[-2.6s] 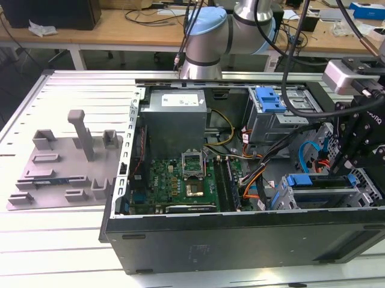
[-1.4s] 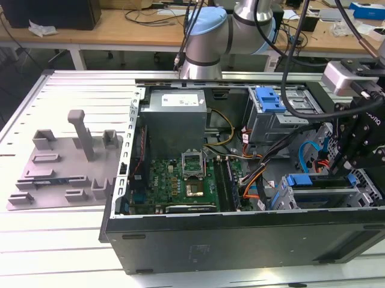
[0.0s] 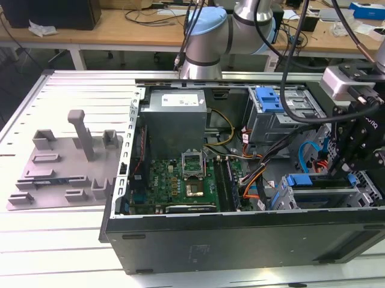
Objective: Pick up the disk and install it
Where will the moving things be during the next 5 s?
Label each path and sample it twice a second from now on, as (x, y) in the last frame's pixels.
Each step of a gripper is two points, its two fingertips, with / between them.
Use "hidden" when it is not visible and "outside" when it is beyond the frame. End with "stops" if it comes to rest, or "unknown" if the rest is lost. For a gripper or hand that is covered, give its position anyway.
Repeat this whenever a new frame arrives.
gripper: (337, 166)/(339, 169) (336, 167)/(338, 170) (335, 168)/(337, 171) (334, 166)/(338, 172) (337, 159)/(344, 168) (344, 150)/(351, 159) (348, 142)/(355, 151) (348, 142)/(355, 151) (348, 142)/(355, 151) (348, 142)/(355, 151) (344, 137)/(351, 145)

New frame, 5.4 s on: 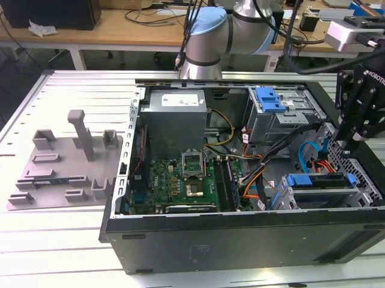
gripper: (341, 134)/(348, 142) (336, 133)/(343, 141) (333, 136)/(340, 143) (332, 137)/(339, 145) (330, 140)/(337, 148) (328, 141)/(334, 149) (327, 142)/(333, 150) (325, 143)/(331, 151) (323, 144)/(329, 152) stops

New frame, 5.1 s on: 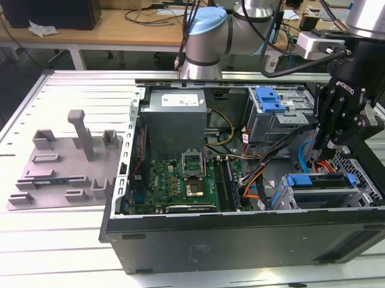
gripper: (321, 144)/(326, 151) (323, 147)/(324, 149) (323, 147)/(324, 149) (325, 150)/(326, 152) (327, 155)/(329, 158) (328, 158)/(329, 160) stops

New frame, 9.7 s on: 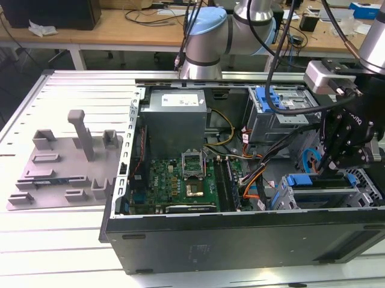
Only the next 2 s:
gripper: (326, 165)/(327, 168) (325, 167)/(326, 170) (324, 167)/(326, 170) (326, 162)/(329, 168) (334, 149)/(338, 155)

